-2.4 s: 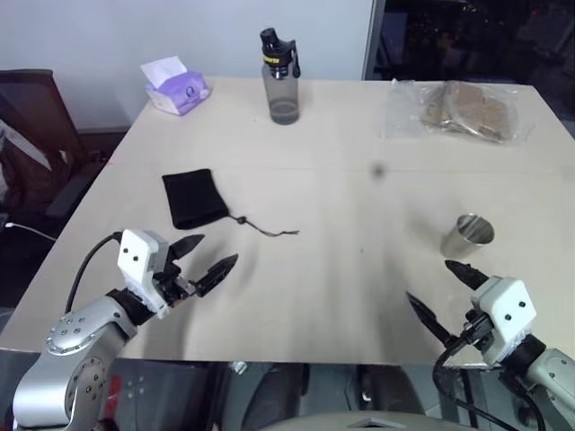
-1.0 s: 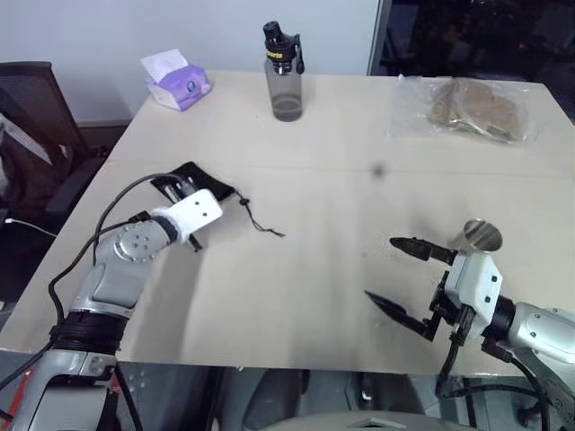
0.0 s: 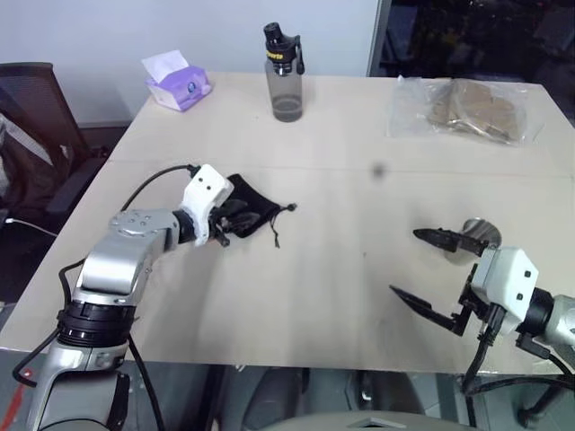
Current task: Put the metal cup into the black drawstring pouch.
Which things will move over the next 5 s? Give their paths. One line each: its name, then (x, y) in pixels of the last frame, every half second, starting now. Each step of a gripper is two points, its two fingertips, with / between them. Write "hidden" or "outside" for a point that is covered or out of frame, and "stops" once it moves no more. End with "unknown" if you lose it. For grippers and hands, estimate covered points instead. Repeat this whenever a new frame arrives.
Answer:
black drawstring pouch: (241, 206) (239, 206) (236, 203) (244, 194) (258, 195) (273, 195) (284, 193) (294, 192) (292, 193) (285, 194) (278, 195)
metal cup: (473, 242) (473, 242) (473, 242) (473, 242) (474, 241) (463, 237) (401, 223) (339, 209) (327, 207) (326, 200) (325, 193)
left gripper: (249, 203)/(261, 215) (259, 205)/(269, 216) (263, 206)/(269, 213) (265, 194)/(268, 199) (275, 191)/(277, 196) (291, 190)/(292, 195) (302, 189)/(304, 194) (314, 189)/(315, 193) (314, 190)/(315, 195) (307, 189)/(308, 193) (301, 187)/(301, 192)
right gripper: (413, 232)/(389, 286) (403, 227)/(377, 278) (400, 221)/(373, 273) (418, 218)/(387, 263) (467, 214)/(435, 247) (466, 226)/(451, 241) (409, 217)/(394, 226) (351, 208)/(338, 211) (340, 206)/(328, 209) (338, 200)/(328, 203) (336, 194)/(327, 198)

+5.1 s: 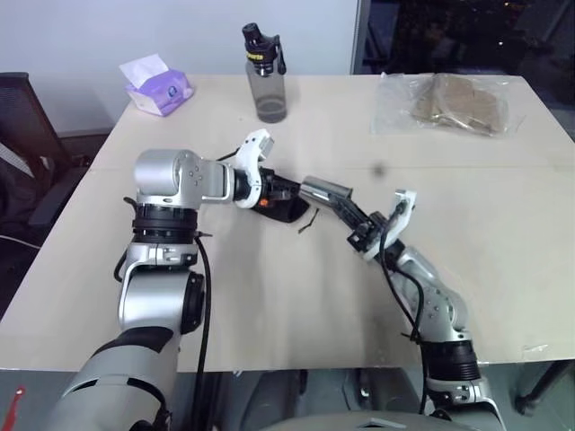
black drawstring pouch: (277, 195) (281, 194) (284, 188) (281, 186) (279, 190) (284, 180) (292, 188) (324, 210) (336, 219) (337, 218) (340, 217)
metal cup: (325, 192) (311, 202) (297, 199) (289, 192) hidden (289, 184) (289, 186) hidden hidden hidden hidden
left gripper: (299, 187)/(299, 191) (304, 189)/(304, 193) (310, 188)/(310, 193) (309, 181)/(309, 186) (298, 168)/(298, 173) (288, 156)/(288, 161) (298, 162)/(300, 169) (360, 161)/(371, 178) (386, 165)/(393, 182) (388, 168)/(393, 186) (397, 182)/(399, 196)
right gripper: (335, 193)/(327, 197) (318, 201)/(309, 206) (302, 203)/(291, 209) (305, 198)/(295, 208) (321, 201)/(310, 216) (313, 195)/(309, 198) (348, 176)/(344, 179) (385, 149)/(380, 155) (398, 156)/(393, 162) (400, 159)/(395, 164) (421, 156)/(417, 161)

